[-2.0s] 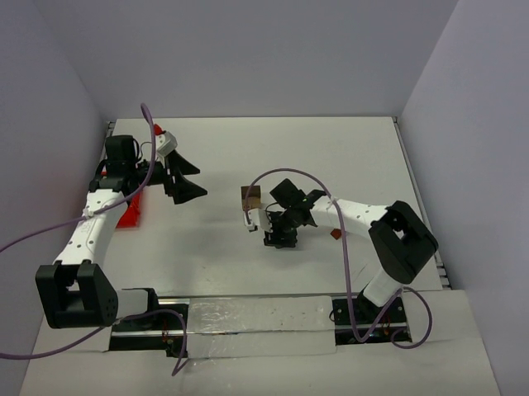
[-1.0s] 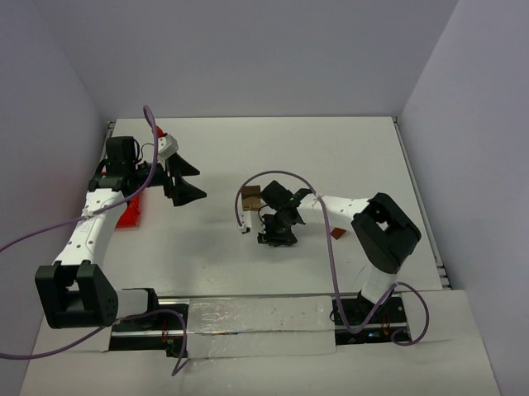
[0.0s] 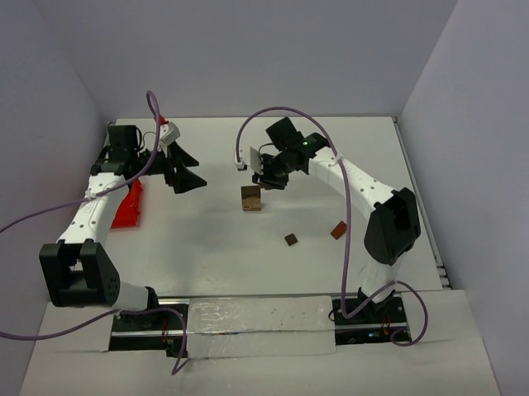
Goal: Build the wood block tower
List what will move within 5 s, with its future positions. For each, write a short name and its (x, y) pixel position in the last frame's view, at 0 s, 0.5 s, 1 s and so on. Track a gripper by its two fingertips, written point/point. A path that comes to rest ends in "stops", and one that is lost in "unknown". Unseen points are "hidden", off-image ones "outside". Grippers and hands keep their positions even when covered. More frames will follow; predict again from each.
left gripper: (207, 183)/(199, 163) (207, 179)/(199, 160) (207, 177)/(199, 159) (207, 177)/(199, 159) (207, 177)/(199, 159) (207, 178)/(199, 160) (207, 178)/(199, 160) (207, 178)/(199, 160) (207, 178)/(198, 159) (236, 190)/(229, 167) (279, 221)/(281, 201)
right gripper: (264, 189)/(264, 181) (261, 189)/(261, 181) (259, 192)/(259, 184) (257, 192)/(257, 184) (256, 193)/(256, 184) (256, 193)/(256, 184) (255, 192)/(255, 184) (255, 194)/(255, 184) (254, 198)/(250, 181) (274, 184)/(270, 169) (319, 190)/(325, 169)

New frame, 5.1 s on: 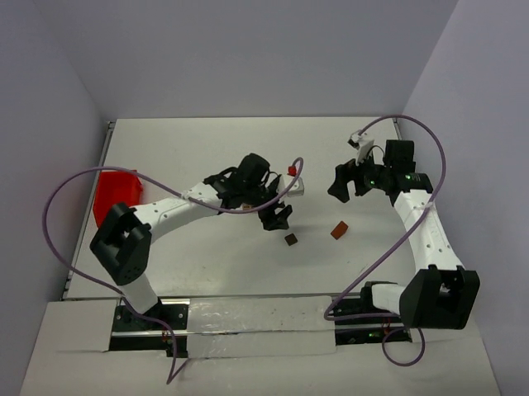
small dark brown wooden cube: (291, 239) hidden hidden hidden hidden hidden hidden (234, 184) (234, 188) (239, 186) (243, 187)
left gripper: (288, 228)/(292, 209) (288, 251)/(307, 233) (288, 250)/(306, 233) (287, 250)/(303, 235) (286, 247)/(296, 238) (283, 246)/(292, 239) (270, 233)/(279, 226) (239, 196)/(246, 188) (233, 192)/(239, 184) (238, 190)/(243, 181) (242, 191)/(247, 182)
right gripper: (328, 192)/(336, 170) (333, 184)/(345, 163) (331, 183)/(345, 161) (331, 183)/(345, 161) (330, 183)/(345, 161) (329, 184)/(345, 161) (328, 184)/(344, 161) (327, 184)/(343, 160) (326, 184)/(340, 160) stops

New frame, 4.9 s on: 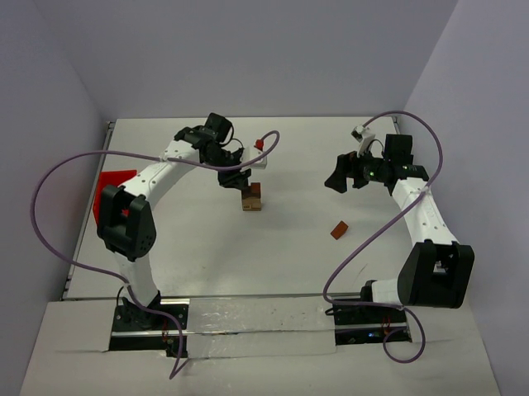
left gripper: (242, 191)/(246, 181) (244, 192)/(248, 183) (245, 193)/(249, 184) (246, 194)/(250, 185) (246, 194)/(250, 185) (246, 193)/(250, 184) (246, 194)/(250, 184) (246, 197)/(254, 180) (234, 198)/(233, 180) (231, 208)/(228, 186) (231, 211)/(227, 188)
right gripper: (324, 184)/(338, 159) (324, 184)/(337, 159) (324, 184)/(337, 159) (323, 183)/(337, 158) (323, 183)/(337, 158) (323, 183)/(337, 158) (323, 183)/(337, 158) (324, 184)/(337, 160) (338, 204)/(336, 183) (343, 224)/(331, 210) (336, 241)/(328, 221)

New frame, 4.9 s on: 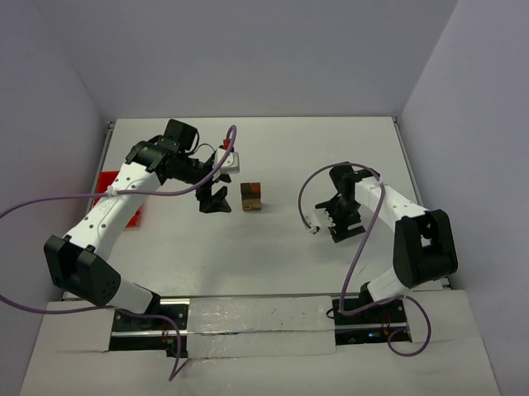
reddish-brown triangular wooden block: hidden (339, 230) hidden (298, 223) (293, 225) (286, 231) (279, 242) (273, 256) (273, 259) stops
left gripper: (231, 210)/(227, 187) (231, 213)/(228, 190) (231, 213)/(229, 190) (240, 201)/(236, 178) (247, 203)/(231, 188) (261, 234)/(237, 229) (269, 251)/(251, 251) (269, 250)/(261, 254) (272, 253)/(266, 258) (274, 256)/(269, 260) (274, 258)/(270, 262)
right gripper: (336, 242)/(327, 220) (334, 238)/(334, 224) (334, 240)/(335, 228) (313, 233)/(313, 220) (297, 232)/(298, 220) (289, 238)/(291, 226) (283, 249)/(284, 237) (278, 261)/(277, 251) (277, 264)/(275, 253) stops

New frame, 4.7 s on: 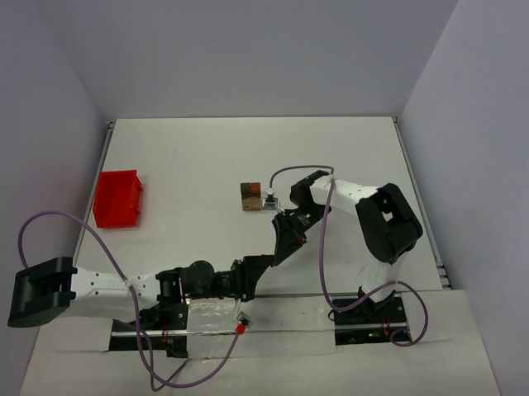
reddish-brown triangular wooden block: (272, 261) (273, 262) (279, 265) (293, 231) (263, 190) (254, 177) (248, 173) (247, 171) (249, 175) (250, 179) (252, 183)
left gripper: (274, 257)/(270, 261) (273, 258)/(270, 262) (277, 261)/(274, 265) (290, 224)/(287, 236) (259, 195)/(258, 185) (249, 182)/(251, 171) (244, 178)/(245, 167) (244, 177)/(243, 166) (246, 180)/(245, 170) (247, 184)/(247, 174) (249, 187)/(249, 178)
right gripper: (275, 266)/(274, 255) (275, 259)/(270, 254) (284, 218)/(278, 214) (300, 164)/(296, 156) (299, 161)/(311, 147) (301, 163)/(316, 143) (304, 166)/(319, 141) (304, 167)/(319, 143) stops

